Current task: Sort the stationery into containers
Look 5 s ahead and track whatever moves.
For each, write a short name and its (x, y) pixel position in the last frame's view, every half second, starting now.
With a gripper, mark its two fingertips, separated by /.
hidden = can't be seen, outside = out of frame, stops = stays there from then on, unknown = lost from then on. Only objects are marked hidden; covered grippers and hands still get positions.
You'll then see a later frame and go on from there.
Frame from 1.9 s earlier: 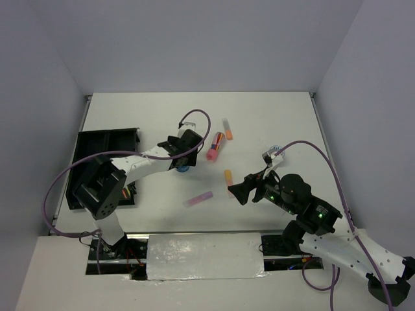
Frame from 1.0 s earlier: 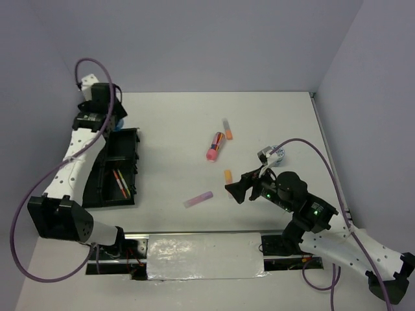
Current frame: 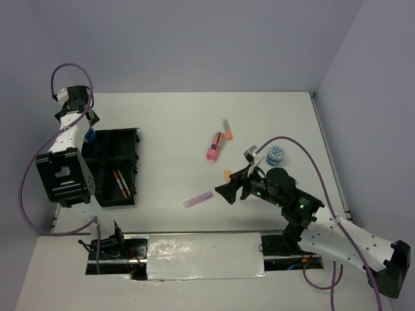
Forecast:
robot's left gripper: (75, 133)/(88, 123) (80, 135)/(93, 126) (81, 139)/(95, 131) (74, 124)/(92, 112) (198, 113)/(220, 116) (257, 143)/(272, 154) (275, 144)/(290, 156) (268, 151)/(282, 163) (267, 153)/(281, 165) (269, 149)/(283, 160) (265, 150)/(276, 160)
robot's right gripper: (216, 187)/(230, 176) (214, 190)/(227, 178) (213, 190)/(226, 178) (214, 189)/(227, 177) (271, 159)/(289, 163) (304, 159)/(323, 168) (290, 165)/(311, 168) (291, 167)/(311, 168) (289, 169)/(309, 169) (285, 170)/(305, 169) (283, 170)/(303, 169)

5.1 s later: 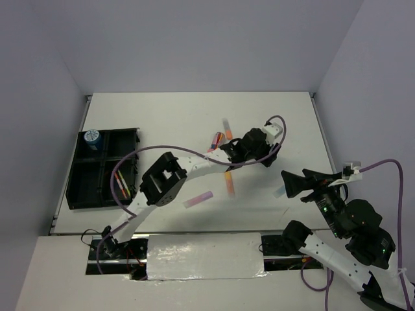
blue round jar: hidden hidden (83, 146) (84, 144) (90, 144) (92, 145) (94, 149) stops
robot's left gripper: (263, 146)/(275, 156) (138, 100)/(157, 96) (71, 145)/(86, 134) (73, 142)/(87, 132) (79, 144)/(92, 133) (80, 144)/(93, 133) (82, 148)/(95, 137) (80, 151)/(96, 137) (82, 139)/(99, 125) (182, 124)/(202, 126) (206, 140)/(224, 146)
robot's right gripper: (283, 170)/(303, 168) (248, 164)/(270, 161) (213, 171)/(232, 163) (213, 172)/(231, 163) (213, 172)/(231, 163) (214, 172)/(231, 162) (213, 173)/(230, 164) (212, 175)/(229, 165) (214, 173)/(231, 164) (244, 154)/(264, 154) (245, 154)/(265, 155)

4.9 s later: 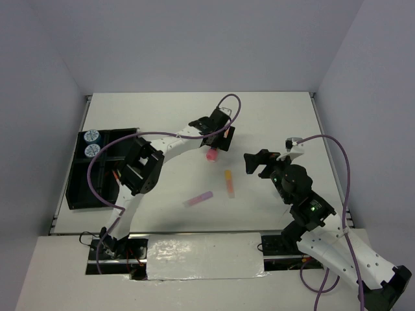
pink-capped tube of coloured pens: (215, 146) (215, 146) (196, 144) (138, 130) (103, 158) (93, 175) (88, 180) stops
robot's left gripper: (207, 140)/(224, 146) (208, 145)/(220, 149) (190, 143)/(200, 145) (129, 130)/(140, 127) (92, 159)/(103, 152) (87, 176)/(99, 170) (76, 182)/(88, 175) (73, 185)/(84, 178) (75, 186)/(89, 178) (70, 185)/(90, 171) (105, 154)/(124, 145)
robot's right gripper: (246, 154)/(266, 155) (243, 156)/(263, 156) (241, 157)/(261, 156) (239, 159)/(259, 157) (237, 160)/(256, 157) (235, 161)/(254, 158) (233, 162)/(251, 159) (231, 162)/(250, 158) (231, 162)/(250, 157) (231, 162)/(249, 158) (241, 158)/(262, 158)

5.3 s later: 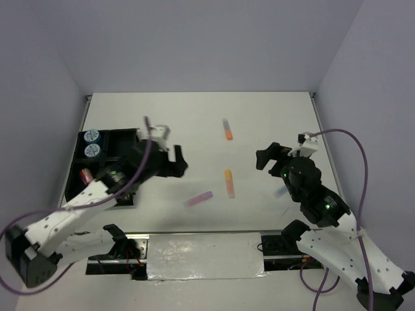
purple highlighter: (198, 199) (198, 199) (197, 200) (141, 146) (126, 139) (123, 146) (119, 148) hidden hidden hidden (119, 148)
blue highlighter: (285, 189) (285, 189) (285, 189) (285, 189) hidden hidden hidden (285, 189) (286, 187) (252, 181) (211, 175)
robot's left gripper: (165, 162)/(185, 164) (187, 190)/(204, 200) (200, 194)/(201, 194) (147, 134)/(152, 134) (120, 130)/(124, 128) (112, 136)/(130, 128) (131, 123)/(155, 120) (132, 160)/(154, 161) (135, 158)/(157, 160) (144, 159)/(164, 162) (173, 166)/(183, 164)
robot's right gripper: (258, 151)/(280, 156) (261, 163)/(284, 166) (261, 168)/(283, 168) (257, 167)/(278, 166) (243, 170)/(262, 167) (241, 169)/(260, 167) (263, 167)/(283, 178) (281, 178)/(297, 193) (283, 188)/(291, 194) (270, 182)/(275, 184) (204, 183)/(209, 179)

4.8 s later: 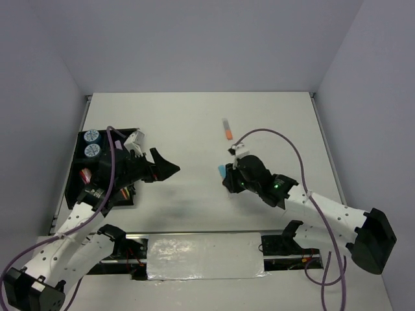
blue highlighter: (225, 177) (195, 173) (191, 174) (156, 147) (125, 136) (123, 142) (126, 146) (127, 147) (127, 147) hidden (127, 147)
yellow-orange highlighter: (230, 183) (230, 183) (230, 183) (230, 183) (230, 183) (230, 183) (230, 183) hidden hidden (205, 173) (193, 168)
robot's left gripper: (165, 168)/(178, 167) (178, 168)/(186, 166) (188, 166)/(189, 166) (158, 139)/(162, 138) (107, 121)/(111, 120) (114, 132)/(119, 129) (105, 137)/(124, 127) (101, 143)/(123, 136) (118, 155)/(138, 150) (172, 164)/(183, 161) (192, 164)/(197, 163)
robot's right gripper: (224, 182)/(229, 180) (193, 178)/(197, 174) (189, 179)/(193, 175) (195, 176)/(213, 163) (217, 177)/(236, 164) (218, 180)/(236, 167) (219, 177)/(240, 171) (223, 188)/(241, 184) (223, 189)/(228, 188) (205, 182)/(210, 180) (192, 182)/(197, 180)

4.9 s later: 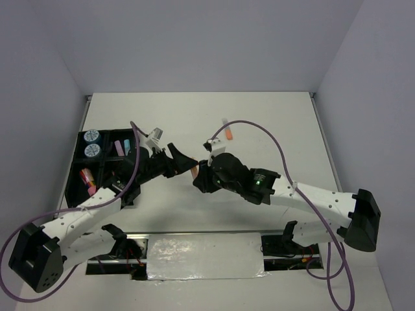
yellow-orange highlighter: (195, 170) (188, 163) (137, 132) (123, 136) (123, 145) (124, 146) (124, 146) (124, 146) (124, 146) hidden hidden
orange and grey highlighter: (228, 129) (228, 129) (228, 129) (228, 129) (228, 129) hidden hidden (216, 149) (184, 164) (182, 159) (182, 155)
robot's left gripper: (188, 164)/(197, 162) (188, 150)/(192, 150) (120, 112)/(125, 111) (115, 127)/(119, 125) (108, 134)/(129, 129) (113, 142)/(136, 139) (126, 155)/(147, 155) (149, 157)/(163, 152) (168, 152)/(178, 146) (179, 152)/(179, 152) (181, 147)/(181, 147)
robot's right gripper: (195, 182)/(200, 180) (189, 181)/(205, 175) (215, 178)/(231, 173) (218, 183)/(234, 177) (217, 176)/(233, 172) (217, 136)/(232, 134) (226, 136)/(231, 135) (217, 160)/(222, 158) (187, 180)/(192, 177) (183, 174)/(188, 172) (183, 169)/(188, 167)

